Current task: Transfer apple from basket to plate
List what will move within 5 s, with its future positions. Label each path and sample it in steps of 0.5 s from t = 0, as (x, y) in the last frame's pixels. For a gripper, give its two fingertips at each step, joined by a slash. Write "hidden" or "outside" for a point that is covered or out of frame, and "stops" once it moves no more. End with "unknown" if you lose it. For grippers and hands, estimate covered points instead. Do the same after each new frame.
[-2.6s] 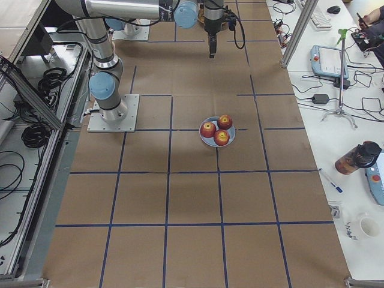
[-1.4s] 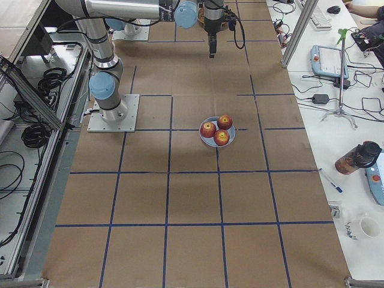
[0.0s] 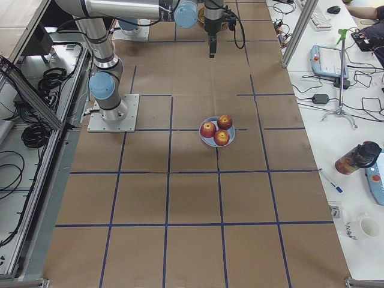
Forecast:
red-yellow apple: hidden hidden hidden hidden hidden hidden hidden (214, 43) (214, 59) stops
right gripper: outside outside outside outside outside outside outside (215, 47)/(214, 40) (213, 62)/(215, 56) (213, 57)/(215, 50) (212, 51)/(214, 43)

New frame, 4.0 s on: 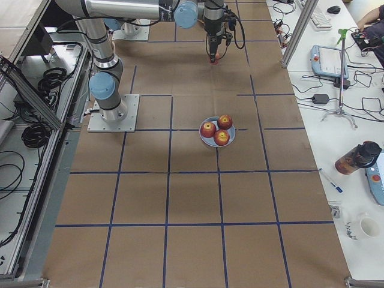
left gripper: (212, 58)/(212, 51) (212, 58)/(212, 51) (212, 58)/(212, 51) (212, 57)/(212, 50) (213, 54)/(211, 47) (214, 50)/(211, 43) (215, 50)/(211, 43) (216, 58)/(212, 51) (216, 65)/(212, 58) (216, 66)/(212, 58) (218, 60)/(215, 53)
right gripper: (213, 62)/(215, 56) (213, 57)/(215, 50) (212, 51)/(214, 43) (212, 46)/(213, 38) outside outside outside outside outside outside outside

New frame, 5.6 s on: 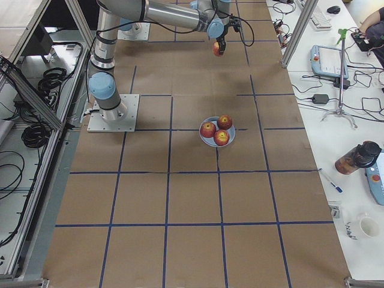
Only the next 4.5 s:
red-yellow apple: (218, 49) (221, 73) (223, 97) (221, 114) (219, 120) stops
left gripper: (221, 54)/(217, 47) (224, 78)/(220, 71) (227, 103)/(223, 94) (225, 120)/(221, 111) (225, 124)/(220, 114) (226, 120)/(221, 109) (228, 116)/(223, 104) (224, 100)/(220, 89) (218, 80)/(215, 69) (213, 59)/(210, 49)

